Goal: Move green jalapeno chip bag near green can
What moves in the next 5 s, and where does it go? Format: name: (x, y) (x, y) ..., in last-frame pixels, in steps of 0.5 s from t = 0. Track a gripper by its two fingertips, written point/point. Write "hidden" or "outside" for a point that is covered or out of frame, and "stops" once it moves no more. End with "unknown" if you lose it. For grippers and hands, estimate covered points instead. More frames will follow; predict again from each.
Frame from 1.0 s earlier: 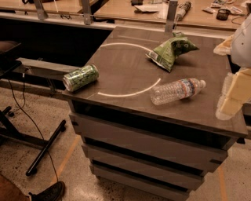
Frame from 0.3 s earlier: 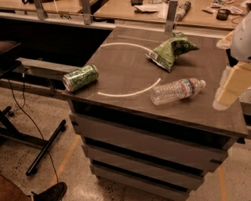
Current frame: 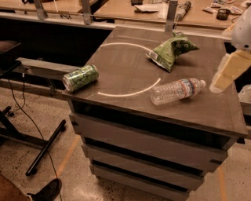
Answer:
green jalapeno chip bag: (171, 51) (171, 51) (171, 51) (171, 51) (171, 51) (164, 53) (160, 54) (158, 54) (156, 55) (147, 56) (139, 57)
robot gripper: (214, 90)/(223, 34) (207, 65)/(228, 17) (194, 54)/(219, 15) (180, 51)/(204, 20) (171, 55)/(191, 30) (174, 55)/(181, 43) (174, 53)/(177, 46) (172, 49)/(175, 43) (171, 46)/(174, 41) (163, 49)/(166, 43) (155, 51)/(158, 45)

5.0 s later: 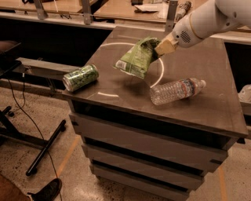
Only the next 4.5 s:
green jalapeno chip bag: (139, 57) (132, 62) (126, 65) (121, 67) (119, 69) (117, 69) (115, 72) (115, 75) stops
robot gripper: (155, 51)/(158, 45) (149, 55)/(152, 49) (143, 57)/(146, 51) (138, 59)/(141, 53) (135, 60)/(138, 54) (133, 60)/(136, 55) (130, 63)/(135, 55) (128, 68)/(136, 52) (127, 75)/(143, 45) (137, 69)/(155, 34)

